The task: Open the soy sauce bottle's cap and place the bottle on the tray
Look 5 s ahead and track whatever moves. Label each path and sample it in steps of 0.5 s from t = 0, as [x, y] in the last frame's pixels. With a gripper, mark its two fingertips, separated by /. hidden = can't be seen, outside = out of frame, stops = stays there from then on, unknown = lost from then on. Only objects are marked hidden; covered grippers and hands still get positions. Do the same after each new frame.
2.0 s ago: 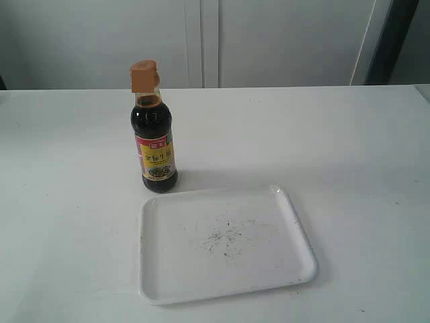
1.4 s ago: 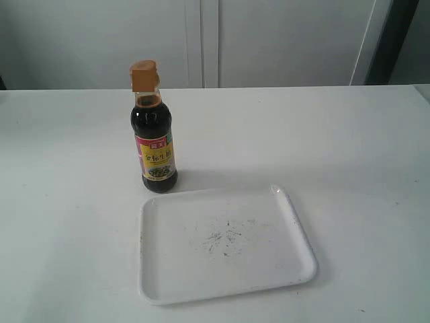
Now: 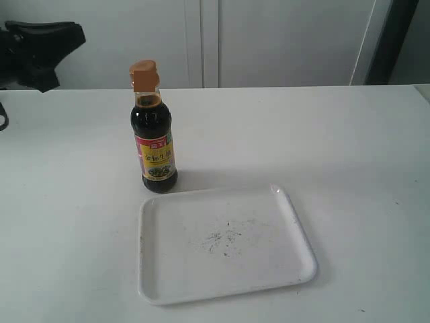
robot's left gripper: [83, 26]/[92, 31] [125, 25]/[162, 49] [147, 48]/[179, 65] [155, 86]/[183, 100] [159, 114]/[185, 129] [163, 124]/[181, 134] [167, 125]/[183, 142] stops

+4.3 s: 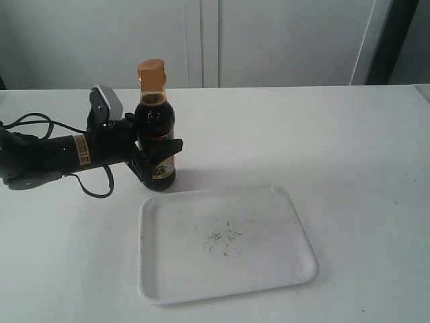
robot's right gripper: outside outside [402, 6]/[402, 6] [291, 74]/[291, 74] [227, 88]/[227, 88] [190, 75]/[190, 74] [171, 73]/[171, 73] [161, 67]/[161, 67] [159, 65]/[159, 65] [113, 33]/[113, 33] [163, 25]/[163, 25]

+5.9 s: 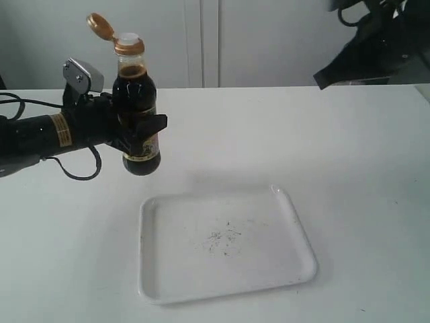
soy sauce bottle with orange flip cap: [135, 107] [168, 105] [196, 130] [224, 161] [218, 168] [217, 170] [216, 175] stops
robot's left gripper: [149, 102]/[171, 117] [174, 98]/[198, 116] [238, 112]/[266, 134] [236, 154]/[262, 179] [226, 160]/[253, 181] [227, 165]/[254, 186] [228, 167]/[264, 200] [225, 161]/[263, 193] [222, 122]/[264, 154] [214, 75]/[262, 108] [167, 16]/[227, 35]
robot's right gripper: [341, 76]/[341, 76] [349, 97]/[349, 97] [348, 108]/[348, 108] [345, 107]/[345, 107] stops

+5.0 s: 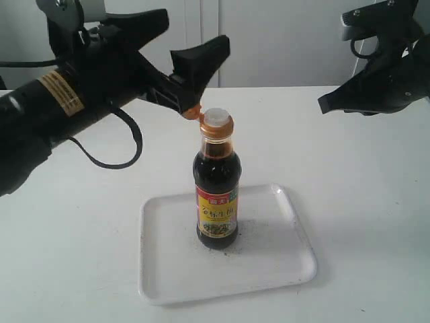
robot's left gripper: [167, 16]/[227, 35] [115, 6]/[119, 8] [87, 46]/[89, 48] [46, 171]/[46, 174] outside outside outside outside outside outside outside
robot's right gripper: [344, 106]/[344, 106] [344, 105]/[344, 105] [344, 104]/[344, 104] [344, 108]/[344, 108] [408, 143]/[408, 143] outside outside outside outside stops

